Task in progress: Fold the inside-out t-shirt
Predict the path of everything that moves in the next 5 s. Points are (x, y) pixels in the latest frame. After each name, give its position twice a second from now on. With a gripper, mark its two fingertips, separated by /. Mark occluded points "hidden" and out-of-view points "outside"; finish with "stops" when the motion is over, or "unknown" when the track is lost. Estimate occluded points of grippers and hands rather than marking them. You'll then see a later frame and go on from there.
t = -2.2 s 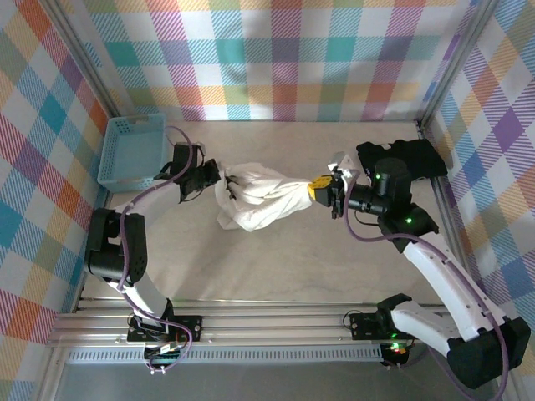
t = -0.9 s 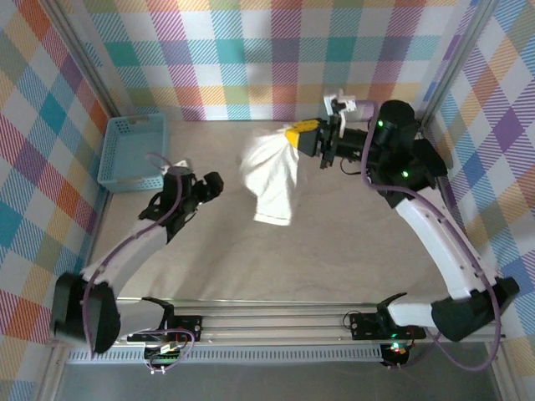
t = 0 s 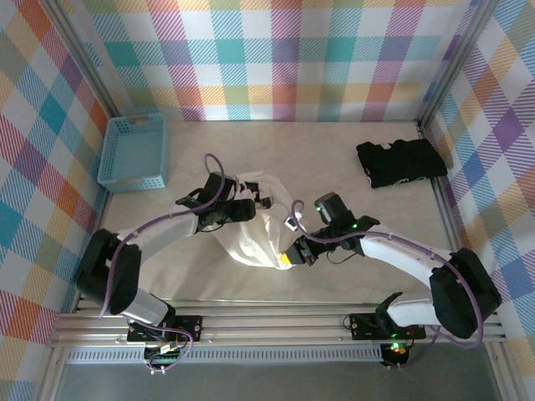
white t-shirt: (255, 221) (256, 228) (260, 229) (260, 229) (260, 229) (259, 225) (261, 224) (269, 225) (273, 225) (276, 221) (279, 222)
robot's left gripper: (233, 212)/(251, 210) (227, 226)/(227, 226) (226, 230)/(226, 230) (226, 229)/(226, 229) (229, 216)/(229, 216) (226, 219)/(226, 219) (222, 198)/(223, 198) (212, 244)/(224, 242) (251, 220)/(266, 222) (257, 212)/(257, 212) (236, 190)/(236, 190)
robot's right gripper: (282, 259)/(282, 259) (275, 264)/(279, 260) (260, 197)/(269, 194) (265, 195)/(265, 195) (266, 160)/(270, 158) (278, 222)/(285, 220) (291, 149)/(291, 149) (303, 214)/(303, 214) (303, 217)/(303, 217) (311, 207)/(311, 207) (315, 192)/(315, 192)

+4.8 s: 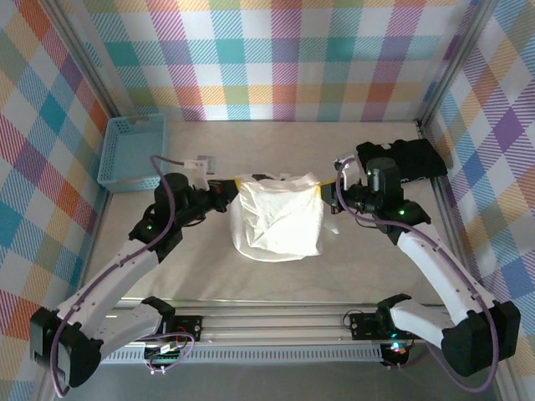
white t-shirt: (280, 216) (280, 227) (282, 227) (281, 224) (276, 221) (277, 213) (285, 204) (289, 205) (287, 212) (280, 216) (281, 217)
robot's left gripper: (238, 181)/(238, 181) (218, 218)/(221, 217) (246, 217)/(261, 224) (272, 217)/(272, 217) (258, 185)/(258, 185) (255, 188)/(255, 188) (244, 166)/(244, 166) (250, 173)/(250, 173) (244, 174)/(244, 174) (220, 187)/(229, 186) (248, 214)/(265, 220)
robot's right gripper: (319, 187)/(319, 187) (311, 207)/(311, 207) (306, 201)/(306, 201) (304, 180)/(306, 179) (280, 226)/(293, 213) (275, 225)/(275, 225) (322, 151)/(323, 150) (296, 222)/(307, 214) (288, 213)/(288, 213) (288, 206)/(288, 206) (287, 204)/(287, 204)

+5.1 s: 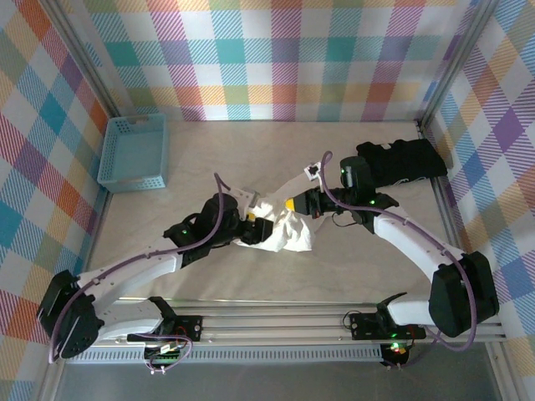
robot's left gripper: (254, 216)/(271, 223) (266, 206)/(280, 212) (275, 200)/(275, 200) (272, 198)/(272, 198) (258, 191)/(258, 191) (236, 196)/(250, 194) (255, 211)/(267, 216) (270, 219)/(276, 221) (273, 215)/(274, 215) (285, 197)/(286, 197) (291, 202)/(292, 202)
robot's right gripper: (287, 203)/(287, 203) (288, 205)/(288, 205) (300, 204)/(304, 202) (285, 225)/(299, 212) (283, 215)/(283, 215) (282, 218)/(282, 218) (283, 219)/(283, 219) (283, 219)/(283, 219) (285, 217)/(286, 215) (306, 208)/(317, 198) (285, 212)/(290, 207)

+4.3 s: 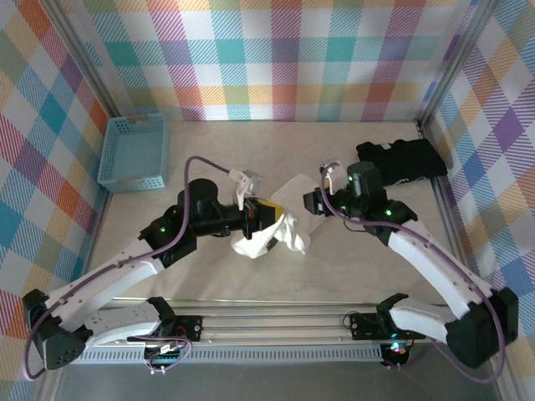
robot's left gripper: (281, 209)/(281, 209) (290, 203)/(290, 203) (261, 195)/(274, 199) (252, 208)/(271, 214) (276, 217)/(279, 218) (256, 187)/(256, 187) (249, 204)/(249, 204) (250, 208)/(251, 208) (252, 207)/(252, 207) (251, 206)/(251, 206) (249, 204)/(249, 204)
robot's right gripper: (304, 197)/(314, 191) (287, 221)/(299, 203) (295, 219)/(296, 219) (296, 220)/(296, 220) (295, 218)/(295, 218) (305, 189)/(306, 189) (308, 216)/(317, 211) (283, 219)/(290, 205) (269, 225)/(271, 213) (272, 220)/(272, 220) (283, 202)/(283, 202)

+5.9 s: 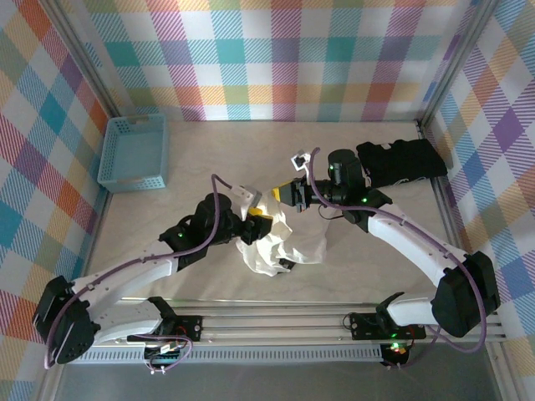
white t-shirt: (285, 227) (285, 227) (285, 227) (284, 228) (284, 228) (283, 228) (279, 202) (282, 218) (283, 220) (283, 219) (289, 205)
robot's left gripper: (262, 213)/(272, 219) (272, 212)/(272, 212) (265, 206)/(265, 206) (251, 204)/(252, 204) (244, 205)/(244, 205) (242, 204)/(242, 204) (221, 152)/(221, 152) (261, 266)/(264, 268) (224, 198)/(242, 193) (233, 207)/(247, 202) (244, 180)/(244, 180)
robot's right gripper: (273, 192)/(273, 192) (273, 192)/(273, 192) (281, 189)/(287, 186) (292, 223)/(303, 216) (290, 221)/(292, 220) (287, 220)/(288, 219) (299, 144)/(299, 144) (313, 237)/(320, 236) (293, 181)/(310, 178) (290, 185)/(303, 183) (296, 150)/(296, 150)

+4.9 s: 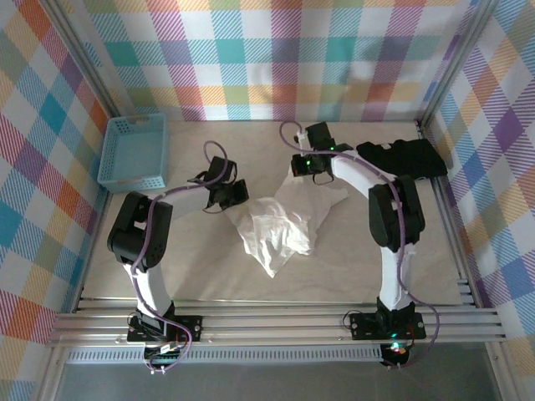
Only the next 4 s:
white t-shirt: (285, 218) (306, 154) (319, 182) (322, 188) (312, 199) (299, 204) (287, 207) (277, 210) (280, 211)
robot's left gripper: (244, 196)/(245, 196) (223, 148)/(223, 148) (227, 192)/(234, 191) (224, 194)/(232, 193) (205, 197)/(218, 194) (212, 211)/(229, 208) (198, 222)/(216, 216) (200, 225)/(217, 219) (228, 229)/(246, 229)
robot's right gripper: (295, 167)/(295, 167) (317, 138)/(318, 137) (329, 207)/(343, 204) (303, 162)/(320, 161) (281, 173)/(281, 173) (275, 205)/(286, 199) (252, 232)/(262, 218) (275, 203)/(275, 203) (330, 184)/(337, 184)

